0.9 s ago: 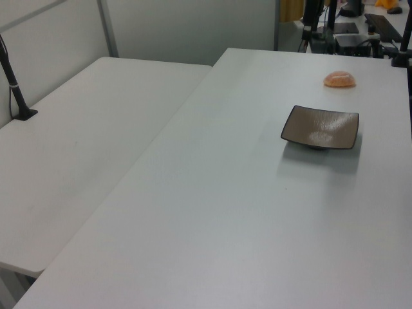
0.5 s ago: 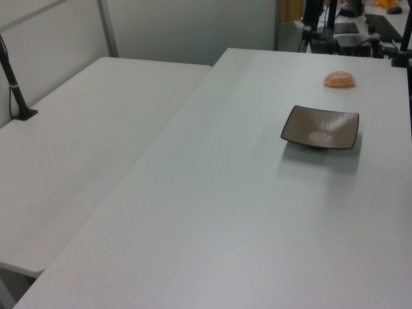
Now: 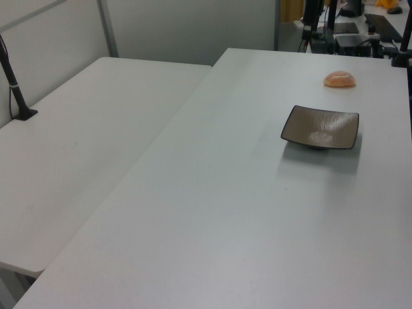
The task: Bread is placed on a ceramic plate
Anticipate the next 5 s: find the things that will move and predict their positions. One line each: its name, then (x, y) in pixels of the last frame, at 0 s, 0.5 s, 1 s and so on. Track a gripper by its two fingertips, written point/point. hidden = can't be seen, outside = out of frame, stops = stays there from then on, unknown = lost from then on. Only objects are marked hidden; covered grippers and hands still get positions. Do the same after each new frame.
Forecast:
bread roll: (340, 79) (340, 79) (340, 79) (340, 79) (340, 79) (340, 79) (340, 79) (340, 80) (340, 80) (340, 73) (341, 49)
gripper: (312, 30)/(306, 39) (316, 28)/(313, 37) (331, 15)/(331, 24) (346, 2)/(344, 13) (353, 13)/(352, 23) (341, 44)/(341, 55) (338, 66)/(338, 77) (338, 74)/(338, 85) (340, 79)/(340, 86) (340, 77)/(340, 80) (341, 48)/(342, 51)

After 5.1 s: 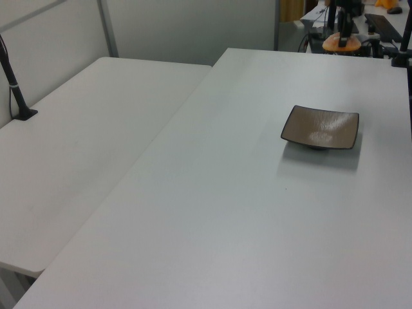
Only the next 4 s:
bread roll: (342, 42) (336, 43) (325, 71) (323, 105) (324, 128) (323, 131) stops
gripper: (341, 45)/(342, 47) (334, 46)/(335, 48) (324, 75)/(325, 77) (323, 114)/(323, 118) (323, 129)/(323, 134) (320, 104)/(322, 117) (324, 56)/(322, 66) (327, 33)/(319, 40) (312, 22)/(304, 29)

